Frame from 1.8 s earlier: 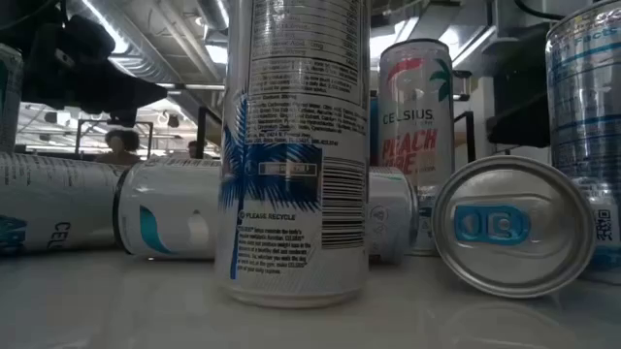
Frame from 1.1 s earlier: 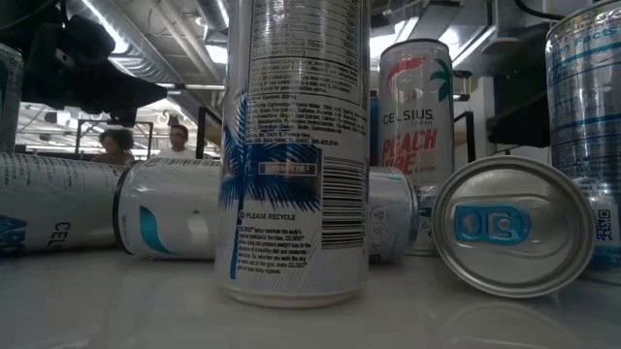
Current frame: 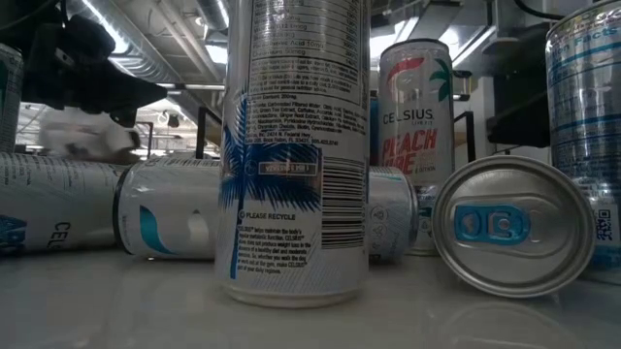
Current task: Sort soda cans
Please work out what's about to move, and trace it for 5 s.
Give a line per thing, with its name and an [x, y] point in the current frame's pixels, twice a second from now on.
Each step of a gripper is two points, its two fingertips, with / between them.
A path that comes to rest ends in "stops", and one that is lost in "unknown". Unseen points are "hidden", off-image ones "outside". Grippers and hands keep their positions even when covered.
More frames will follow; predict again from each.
robot's right gripper: [496, 127]/[487, 142] [496, 127]/[487, 142] [494, 77]/[480, 111] [492, 9]/[469, 57] outside/[431, 28] outside outside/[392, 19] outside/[395, 44] [395, 5]/[395, 55] [398, 17]/[400, 65] [392, 29]/[401, 76]

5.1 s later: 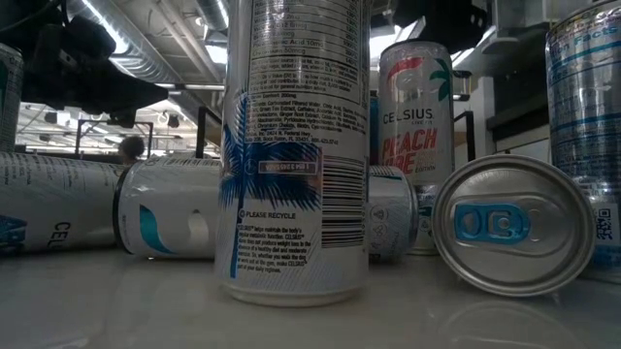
white Celsius Peach Vibe can: [416, 147] [415, 146] [415, 146] [414, 145] [413, 145] [426, 108] [433, 60] [427, 12] [418, 47] [420, 74] [417, 89]
robot's right gripper: [392, 29]/[401, 76] [409, 16]/[409, 76] [400, 45]/[405, 93] [394, 55]/[401, 99] [393, 66]/[399, 95] [405, 54]/[408, 84] outside/[430, 18] outside [410, 7]/[411, 26] [411, 41]/[412, 54] [410, 64]/[413, 76]

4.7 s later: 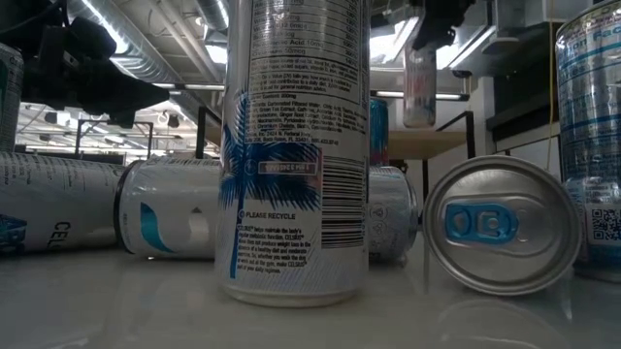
white Celsius Peach Vibe can: [420, 85] [414, 92] [408, 99] stops
robot's left gripper: [170, 98]/[170, 98] [170, 98]/[170, 98] [170, 98]/[170, 98] [170, 98]/[170, 98] [170, 98]/[170, 98] [170, 98]/[170, 98] [170, 97]/[170, 97] [167, 47]/[167, 47] outside outside outside
robot's right gripper: [414, 50]/[416, 61] [406, 74]/[408, 85] [401, 77]/[403, 88] [402, 79]/[405, 91] [402, 79]/[406, 93] [400, 71]/[404, 84] [398, 22]/[404, 43] outside/[413, 5] outside outside/[460, 23] [489, 17]/[465, 52]

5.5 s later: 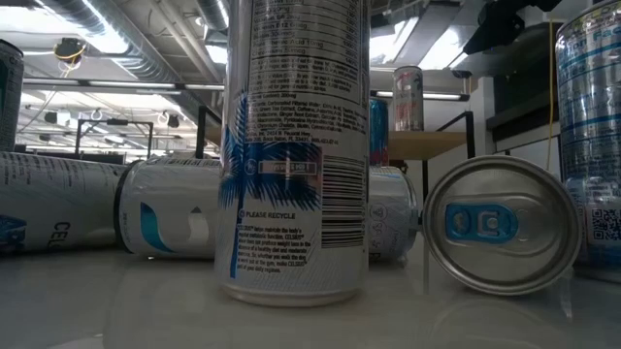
robot's left gripper: outside outside outside [274, 16]/outside [281, 11]/outside [290, 53]/[281, 3] [280, 91]/[269, 62] [275, 92]/[260, 60] [265, 116]/[250, 93] [268, 114]/[254, 90] [270, 124]/[257, 103]

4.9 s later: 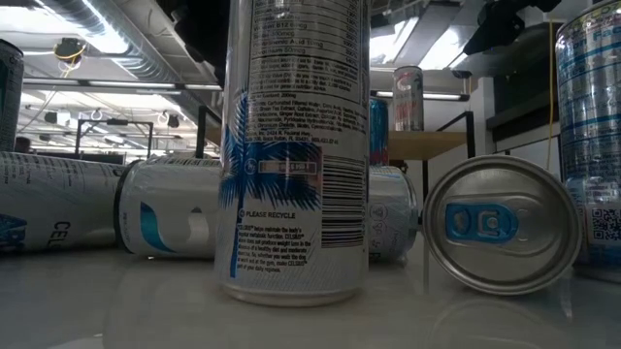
robot's left gripper: [270, 118]/[257, 95] [274, 128]/[262, 111] [271, 120]/[266, 106] [282, 67]/[285, 43] outside [300, 15]/outside [268, 58]/[279, 48] [267, 79]/[275, 70] [255, 92]/[263, 85] stops
robot's right gripper: [490, 18]/[465, 53] [491, 19]/[466, 54] [491, 19]/[466, 54] [490, 19]/[466, 53] [490, 19]/[466, 53] [492, 19]/[466, 53] [490, 17]/[465, 52] outside/[442, 22] outside/[440, 17] stops

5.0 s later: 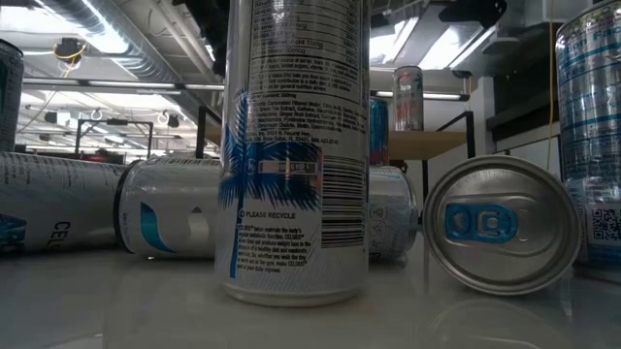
robot's left gripper: [253, 93]/[259, 87] [258, 91]/[262, 82] [256, 92]/[261, 84] [255, 92]/[261, 85] [255, 92]/[261, 84] [255, 93]/[262, 84] [257, 91]/[266, 82] [259, 90]/[270, 80] [261, 70]/[273, 58] [255, 39]/[265, 24] [265, 4]/outside

